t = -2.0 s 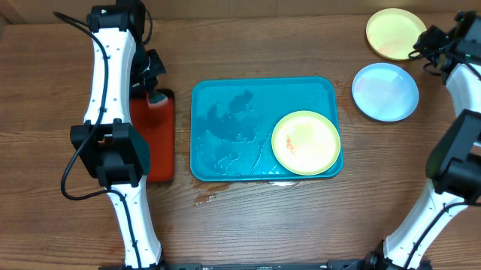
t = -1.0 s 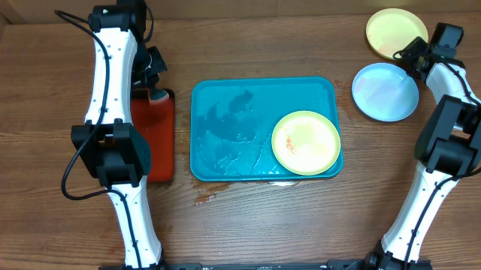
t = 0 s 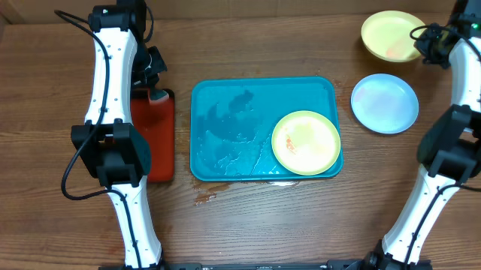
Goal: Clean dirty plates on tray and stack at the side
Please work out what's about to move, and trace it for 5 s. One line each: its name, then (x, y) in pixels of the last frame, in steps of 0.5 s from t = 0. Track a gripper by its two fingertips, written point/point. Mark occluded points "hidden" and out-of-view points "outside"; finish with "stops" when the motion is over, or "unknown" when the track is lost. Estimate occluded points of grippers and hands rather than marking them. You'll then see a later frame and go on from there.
yellow plate: (394, 36) (400, 83) (398, 92) (392, 98) (386, 104) stops
yellow plate: (306, 143) (306, 143) (306, 143) (306, 143) (306, 143) (304, 143) (303, 143) (290, 139) (272, 127) (258, 118) (258, 118)
green and pink sponge: (156, 90) (156, 90) (156, 90) (156, 90) (156, 90) (156, 90) (156, 90) (171, 93) (210, 101) (244, 108) (254, 113)
robot's left gripper: (152, 86)/(152, 85) (152, 85)/(152, 85) (152, 85)/(152, 85) (152, 85)/(152, 85) (152, 85)/(152, 85) (152, 85)/(152, 85) (152, 85)/(152, 85) (159, 84)/(159, 83) (203, 86)/(203, 86) (247, 103)/(247, 103) (259, 106)/(260, 106)
robot's right gripper: (426, 49)/(426, 49) (434, 91)/(434, 91) (433, 96)/(433, 96) (418, 100)/(428, 104) (342, 94)/(369, 93) (312, 132)/(333, 116) (316, 127)/(323, 122) (311, 117)/(312, 117) (292, 111)/(292, 111) (286, 110)/(287, 110) (286, 110)/(288, 110)

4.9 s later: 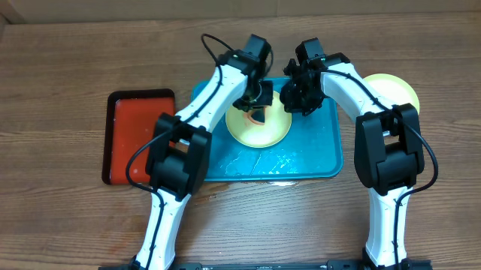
yellow plate: (258, 118) (258, 118) (258, 117) (256, 117) (256, 115) (254, 114) (253, 114) (258, 107) (267, 84) (290, 71) (335, 74)
green and pink sponge: (257, 112) (240, 120) (259, 116) (248, 119) (247, 97) (251, 109) (216, 91) (179, 77) (156, 87) (142, 94) (142, 96)
robot's left gripper: (261, 105)/(261, 105) (229, 114)/(229, 114) (259, 112)/(259, 112) (231, 117)/(231, 117) (250, 92)/(251, 92) (254, 106)/(254, 106) (221, 91)/(221, 91) (164, 70)/(164, 70) (137, 89)/(137, 89) stops
robot's right gripper: (286, 110)/(288, 110) (287, 110)/(288, 110) (287, 110)/(288, 110) (285, 111)/(286, 111) (286, 111)/(286, 111) (285, 111)/(286, 111) (281, 111)/(281, 111) (279, 97)/(279, 97) (280, 63)/(280, 63) (269, 70)/(269, 70) (361, 61)/(361, 61)

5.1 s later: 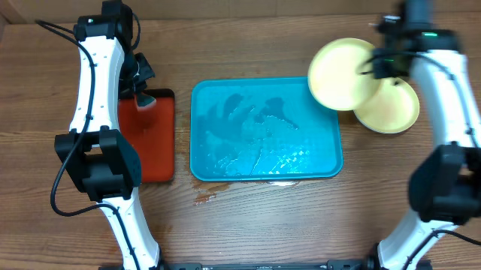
yellow plate: (344, 74) (406, 89) (397, 95) (388, 101) stops
green and pink sponge: (142, 96) (142, 94) (142, 109) (143, 123) (139, 134) (136, 136) (135, 135) (135, 135) hidden hidden hidden
robot's left gripper: (138, 92)/(138, 92) (138, 90)/(138, 90) (138, 91)/(138, 91) (139, 118)/(140, 118) (126, 134)/(147, 122) (118, 112)/(150, 93) (104, 109)/(144, 88) (111, 156)/(149, 135) (118, 162)/(154, 142) (126, 165)/(160, 145) (131, 170)/(165, 151)
robot's right gripper: (384, 69)/(385, 69) (435, 104)/(435, 104) (402, 100)/(426, 117) (361, 82)/(387, 93) (330, 70)/(359, 73) (310, 69)/(343, 58) (319, 97)/(355, 86) (315, 114)/(349, 103) (314, 97)/(348, 85) (309, 105)/(341, 92) (317, 99)/(352, 82)

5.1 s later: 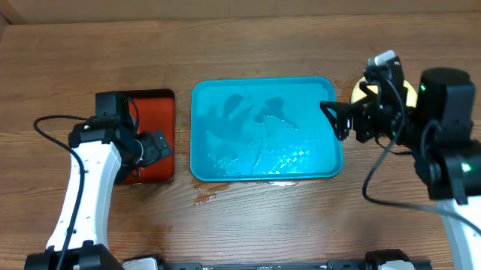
robot's right gripper: (321, 104)/(358, 86) (323, 117)/(361, 96) (321, 151)/(359, 128) (323, 156)/(361, 135) (327, 161)/(367, 142) (323, 163)/(360, 146) (325, 162)/(362, 148) (330, 159)/(370, 147) (340, 155)/(381, 147) stops

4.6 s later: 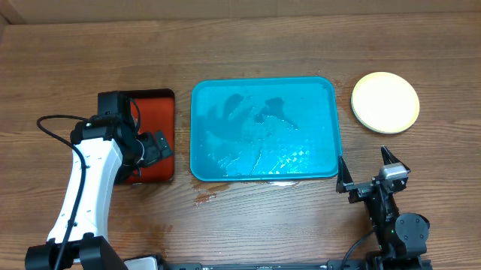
robot's left gripper: (133, 172)/(166, 153) (133, 172)/(166, 153) (130, 172)/(163, 155) (134, 136)/(168, 126) (149, 149)/(186, 156) (144, 156)/(182, 161) (139, 156)/(178, 160) stops

